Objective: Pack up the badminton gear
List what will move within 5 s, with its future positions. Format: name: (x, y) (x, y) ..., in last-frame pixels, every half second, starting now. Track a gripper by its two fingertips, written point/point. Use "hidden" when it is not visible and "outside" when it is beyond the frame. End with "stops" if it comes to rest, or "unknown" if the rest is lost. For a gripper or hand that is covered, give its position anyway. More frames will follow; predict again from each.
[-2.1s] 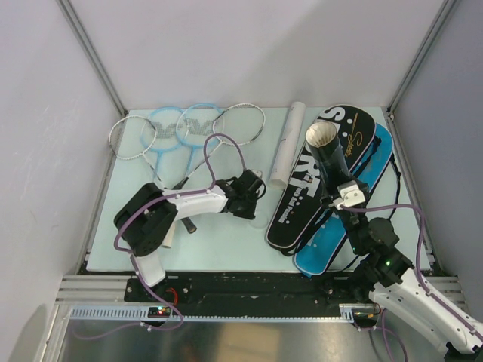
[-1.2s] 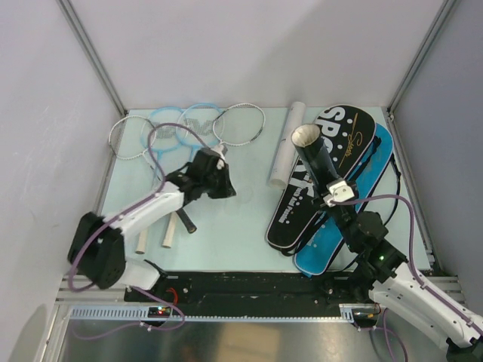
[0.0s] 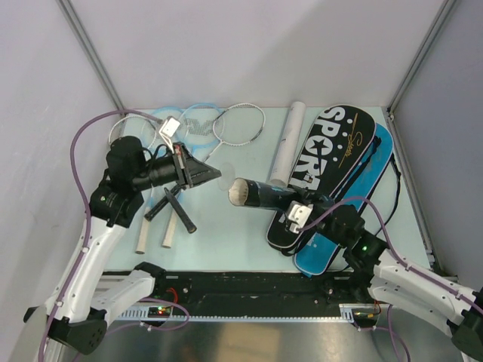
clear plastic tube lid: (226, 176) (225, 183) (224, 185) (223, 186) (222, 188) (221, 189) (219, 189) (217, 189) (214, 190) (211, 191) (207, 191)
black shuttlecock tube: (275, 198) (267, 194) (265, 191) (263, 190) (261, 191) (260, 192) (259, 193) (258, 194) (255, 195) (252, 195) (249, 196)
robot's left gripper: (220, 172)/(220, 172) (220, 181)/(220, 181) (220, 184)/(220, 184) (216, 183)/(216, 183) (215, 182)/(215, 182) (217, 184)/(217, 184) (216, 183)/(216, 183) (214, 186)/(214, 186) (207, 188)/(214, 190) (203, 188)/(210, 191) (200, 192)/(207, 194)
robot's right gripper: (282, 205)/(291, 187) (278, 200)/(287, 182) (278, 198)/(287, 180) (278, 198)/(287, 180) (276, 200)/(284, 181) (276, 200)/(284, 182) (276, 201)/(284, 183) (275, 203)/(282, 185) (273, 206)/(279, 188) (269, 205)/(275, 187) (266, 206)/(271, 189)

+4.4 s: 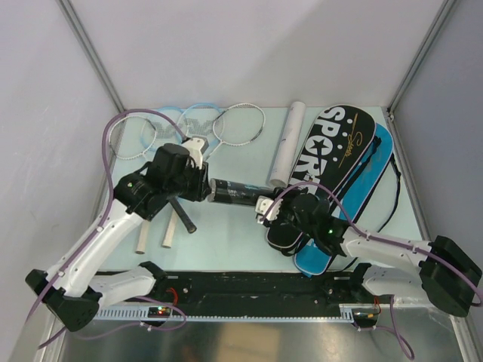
clear plastic tube lid: (211, 191) (208, 191) (204, 192) (202, 191) (206, 184) (224, 185) (242, 187) (241, 184) (233, 179) (241, 181) (249, 183)
black shuttlecock tube: (253, 195) (250, 196) (246, 196) (245, 196) (248, 191) (256, 169) (264, 146) (259, 137) (251, 139) (258, 142) (265, 144)
robot's left gripper: (204, 189)/(211, 191) (200, 192)/(207, 194) (197, 194)/(203, 196) (197, 192)/(203, 193) (193, 176)/(210, 178) (161, 144)/(189, 149) (163, 170)/(192, 174) (165, 170)/(195, 174) (173, 173)/(201, 173) (172, 200)/(192, 188) (168, 215)/(184, 201)
robot's right gripper: (270, 205)/(276, 188) (267, 207)/(272, 189) (263, 206)/(268, 189) (261, 207)/(266, 189) (262, 202)/(269, 185) (245, 193)/(258, 177) (254, 148)/(270, 149) (259, 136)/(278, 144) (274, 141)/(295, 149) (287, 160)/(309, 164) (295, 165)/(317, 168)

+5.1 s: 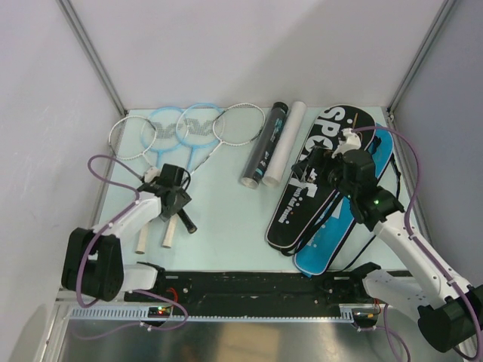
white racket with black grip: (154, 171) (166, 139) (177, 108) (231, 116) (262, 127) (274, 126) (289, 123) (298, 127) (308, 136) (353, 149) (391, 164)
robot's left gripper: (170, 214)/(183, 203) (175, 199)/(178, 196) (192, 171)/(197, 170) (234, 188)/(239, 189) (241, 190)/(246, 191) (248, 193)/(253, 194) (238, 191)/(256, 198) (255, 206)/(258, 207) (256, 209)/(261, 211) (251, 196)/(267, 207) (263, 196)/(279, 207)
robot's right gripper: (294, 167)/(315, 169) (289, 171)/(310, 172) (284, 170)/(302, 173) (261, 161)/(275, 165) (248, 161)/(260, 166) (247, 171)/(251, 173) (261, 164)/(262, 165) (263, 165)/(265, 166) (265, 174)/(268, 176) (296, 175)/(299, 177) (334, 201)/(337, 204)

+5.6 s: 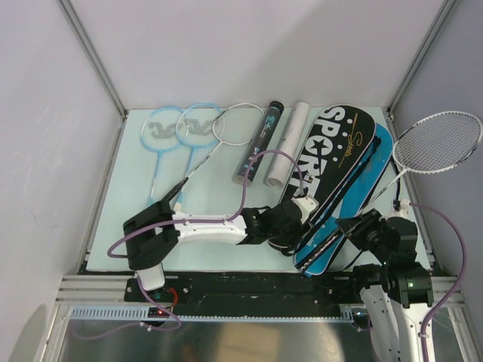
white racket with black grip: (392, 186) (389, 190) (372, 197) (357, 209) (348, 208) (333, 207) (330, 199) (328, 191) (326, 185) hidden hidden
black SPORT racket bag: (322, 176) (323, 174) (324, 168) (324, 166) (324, 167) (324, 170) (323, 172) (322, 174) stops
robot's left gripper: (289, 226)/(301, 239) (297, 234)/(297, 234) (298, 217)/(298, 217) (295, 212)/(295, 212) (300, 215)/(300, 215) (303, 220)/(303, 220) (294, 229)/(294, 229) (295, 229)/(295, 229) (295, 235)/(295, 235) stops
robot's right gripper: (338, 221)/(341, 224) (337, 226)/(340, 229) (327, 233)/(330, 236) (318, 239)/(321, 242) (313, 237)/(315, 240) (305, 235)/(307, 238) (302, 228)/(303, 231) (304, 217)/(306, 220) (308, 203)/(311, 206) (306, 195)/(308, 198) (299, 193)/(301, 196)

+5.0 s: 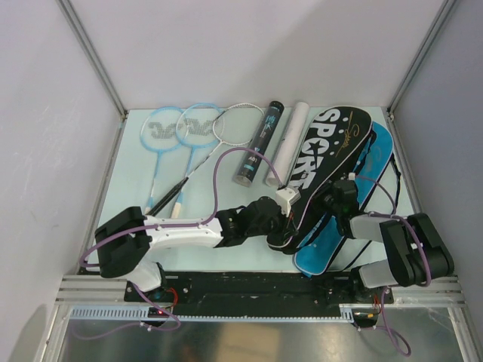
white racket with black grip: (207, 158) (207, 158) (207, 158) (207, 158) (207, 158) (207, 158) (207, 158) (208, 157) (209, 151) (212, 150) (219, 156)
robot's left gripper: (298, 233)/(298, 233) (287, 228)/(297, 235) (240, 182)/(257, 189) (170, 171)/(190, 174) (157, 178)/(173, 185) (163, 190)/(176, 197) (168, 194)/(176, 199) (172, 193)/(176, 196) (177, 182)/(183, 184) (192, 173)/(197, 175) (201, 179)/(207, 182)
robot's right gripper: (299, 192)/(301, 196) (307, 193)/(314, 203) (320, 198)/(328, 207) (319, 199)/(327, 204) (316, 201)/(324, 205) (315, 201)/(323, 205) (316, 201)/(324, 205) (316, 201)/(324, 205) (316, 201)/(323, 206) (311, 200)/(317, 206) (286, 189)/(293, 196)

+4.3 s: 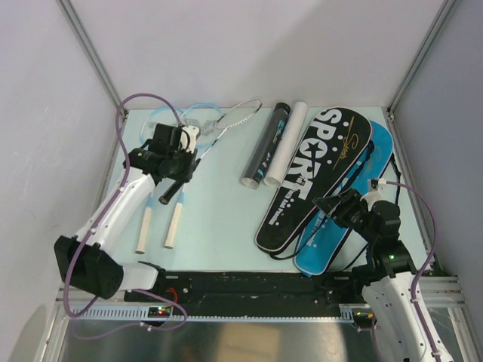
white racket with black grip: (210, 148) (216, 153) (223, 159) (226, 163) (226, 163) (235, 156) (251, 146) (285, 154) (319, 162) (349, 169) (348, 162)
robot's left gripper: (185, 174)/(191, 176) (199, 178)/(205, 180) (203, 185)/(209, 187) (202, 191)/(208, 193) (203, 192)/(209, 194) (203, 195)/(209, 198) (203, 189)/(225, 204) (220, 192)/(241, 205) (268, 208)/(283, 224) (290, 231)/(302, 252) (281, 246)/(286, 253)
robot's right gripper: (314, 200)/(321, 206) (297, 201)/(304, 207) (262, 171)/(269, 178) (228, 161)/(234, 169) (214, 165)/(218, 170) (212, 160)/(212, 160) (235, 162)/(235, 162) (302, 180)/(302, 180) (313, 210)/(313, 210) (317, 192)/(317, 192) (325, 179)/(325, 179)

